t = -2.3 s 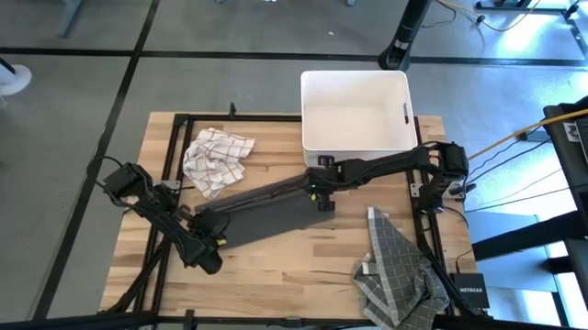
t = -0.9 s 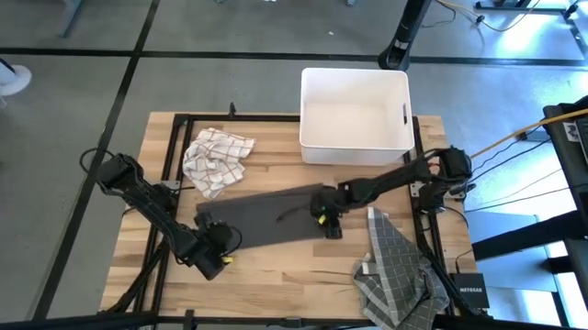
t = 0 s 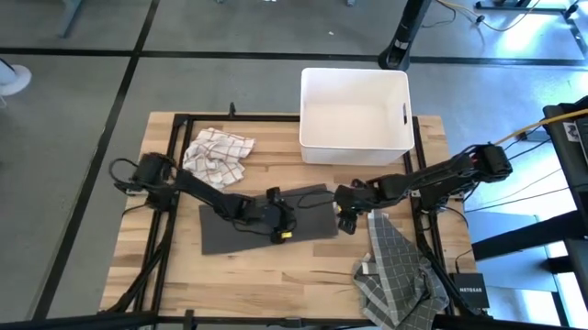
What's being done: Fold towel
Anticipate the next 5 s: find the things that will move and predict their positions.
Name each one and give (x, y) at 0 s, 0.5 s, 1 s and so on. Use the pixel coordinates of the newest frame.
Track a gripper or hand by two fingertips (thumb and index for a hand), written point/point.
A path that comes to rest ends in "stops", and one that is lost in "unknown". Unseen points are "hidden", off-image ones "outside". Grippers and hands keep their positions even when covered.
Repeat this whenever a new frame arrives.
robot's left gripper: (295, 212)/(296, 220) (300, 214)/(301, 223) (299, 217)/(300, 226) (300, 217)/(300, 226) (300, 217)/(300, 226) (300, 217)/(301, 226) (293, 217)/(293, 226) (293, 213)/(294, 222) (271, 216)/(272, 225) (285, 225)/(286, 234) (288, 221)/(289, 230)
robot's right gripper: (337, 216)/(340, 207) (335, 219)/(342, 209) (333, 211)/(342, 207) (327, 217)/(335, 214) (326, 213)/(329, 211) (321, 206)/(321, 206) (333, 200)/(333, 200) (303, 198)/(304, 198) (303, 199)/(303, 198) (302, 196)/(302, 195) (289, 198)/(289, 198)

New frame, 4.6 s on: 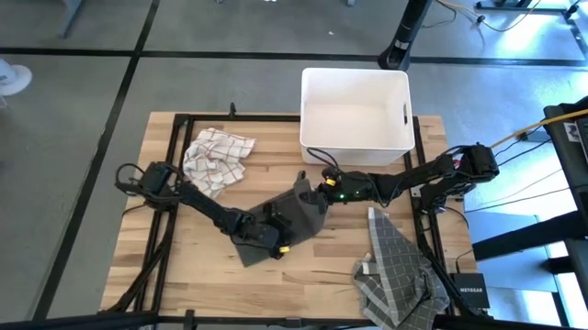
dark gray towel: (278, 219) (275, 220) (271, 221) (268, 222) (268, 223) (268, 225) (267, 225) (264, 225) stops
robot's left gripper: (289, 223)/(291, 232) (282, 220)/(283, 229) (247, 231)/(249, 239) (249, 228)/(252, 236) (250, 228)/(252, 236) (248, 234)/(250, 242) (243, 230)/(245, 239) (260, 242)/(259, 252) (260, 237)/(259, 247) (255, 240)/(255, 241) (244, 235)/(244, 236)
robot's right gripper: (299, 196)/(300, 196) (289, 198)/(289, 198) (284, 202)/(284, 202) (258, 215)/(259, 215) (255, 223)/(255, 222) (253, 226)/(257, 221) (263, 228)/(265, 219) (282, 236)/(281, 225) stops

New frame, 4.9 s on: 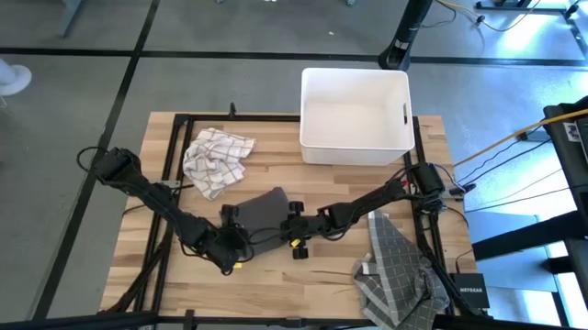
dark gray towel: (260, 224) (259, 225) (258, 225) (258, 225) (257, 226) (258, 229) (259, 233) (260, 235) (268, 238) (273, 239) (299, 215)
robot's left gripper: (245, 231)/(245, 232) (239, 238)/(239, 245) (261, 246)/(261, 254) (248, 252)/(249, 260) (237, 213)/(240, 220) (231, 223)/(234, 229) (244, 224)/(247, 231) (236, 226)/(239, 232) (248, 244)/(250, 251) (249, 233)/(251, 240) (249, 232)/(251, 239)
robot's right gripper: (281, 238)/(281, 228) (282, 238)/(282, 228) (271, 242)/(270, 232) (279, 242)/(278, 232) (273, 234)/(273, 224) (277, 235)/(276, 225) (283, 231)/(281, 220) (284, 237)/(284, 227) (292, 222)/(291, 211) (278, 244)/(278, 233) (310, 220)/(310, 210)

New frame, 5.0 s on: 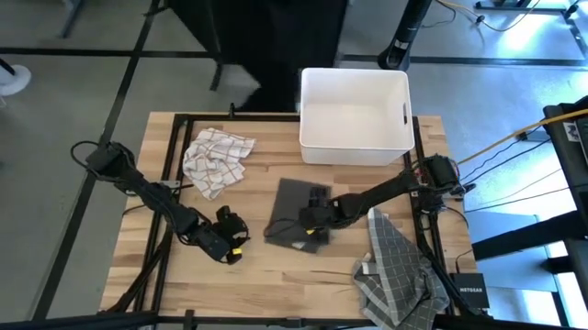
dark gray towel: (299, 215) (316, 212) (342, 200) stops
white checkered towel: (216, 161) (216, 161) (216, 161) (216, 161) (217, 161) (218, 164) (241, 185) (262, 205) (260, 205) (260, 185) (265, 175)
human hand: outside outside outside outside outside outside outside outside outside (413, 11)/(416, 18) (418, 22)/(421, 29)
robot's left gripper: (249, 232)/(251, 239) (248, 224)/(250, 232) (232, 197)/(236, 203) (229, 177)/(233, 183) (222, 179)/(224, 185) (228, 182)/(228, 183) (247, 181)/(247, 181) (249, 177)/(249, 177) (249, 176)/(249, 176) (239, 161)/(239, 161) (223, 138)/(223, 138)
robot's right gripper: (310, 220)/(310, 210) (303, 217)/(304, 207) (338, 203)/(339, 194) (308, 225)/(309, 215) (305, 229)/(306, 219) (303, 228)/(304, 218) (299, 226)/(301, 216) (276, 226)/(277, 215) (276, 227)/(278, 218) (296, 183)/(296, 182) (301, 144)/(301, 143)

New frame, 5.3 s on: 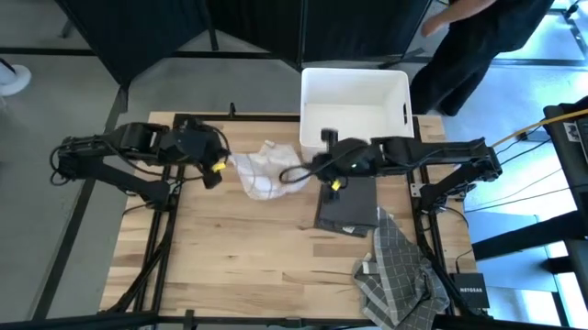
white checkered towel: (268, 171) (286, 186) (289, 189) (288, 189) (288, 188) (284, 181) (271, 165) (259, 149) (261, 145) (275, 162) (284, 189)
human hand: (422, 30)/(424, 37) (350, 57)/(354, 64) (263, 67)/(267, 74) (157, 82)/(164, 89) (79, 95)/(88, 104) outside outside outside outside outside outside
robot's left gripper: (230, 152)/(230, 152) (258, 195)/(258, 195) (245, 197)/(246, 203) (241, 191)/(242, 200) (248, 195)/(248, 196) (238, 183)/(238, 183) (218, 128)/(218, 128) (178, 96)/(178, 97) (181, 83)/(182, 83) (212, 122)/(213, 123) (253, 189)/(253, 189)
robot's right gripper: (303, 169)/(303, 169) (335, 202)/(335, 202) (329, 204)/(329, 204) (326, 206)/(326, 205) (325, 204)/(325, 203) (324, 198)/(324, 197) (321, 160)/(321, 160) (327, 143)/(327, 143) (339, 121)/(339, 121) (330, 155)/(331, 154) (332, 206)/(332, 205)

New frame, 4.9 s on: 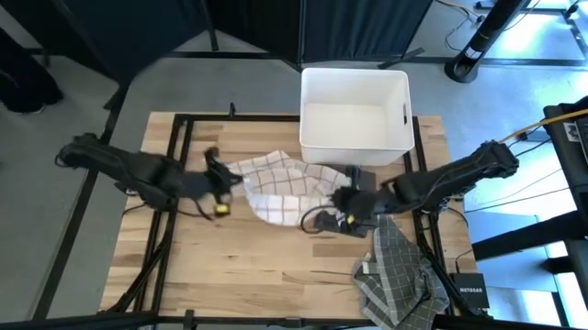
white checkered towel: (285, 187) (282, 196) (282, 196) (283, 194) (285, 195) (292, 203) (293, 202) (293, 202) (293, 201) (293, 198) (292, 196)
robot's left gripper: (246, 179)/(246, 180) (269, 214)/(269, 214) (281, 225)/(281, 226) (292, 229)/(292, 230) (290, 228)/(290, 230) (252, 201)/(254, 211) (220, 194)/(221, 200) (221, 197)/(222, 201) (216, 205)/(217, 209) (217, 209)/(217, 210) (224, 189)/(224, 189)
robot's right gripper: (327, 198)/(327, 197) (351, 233)/(353, 226) (289, 244)/(291, 232) (277, 239)/(281, 228) (295, 235)/(295, 234) (322, 244)/(322, 244) (314, 224)/(314, 224) (314, 224)/(314, 223) (313, 224)/(313, 223) (311, 220)/(311, 220) (315, 201)/(315, 201)

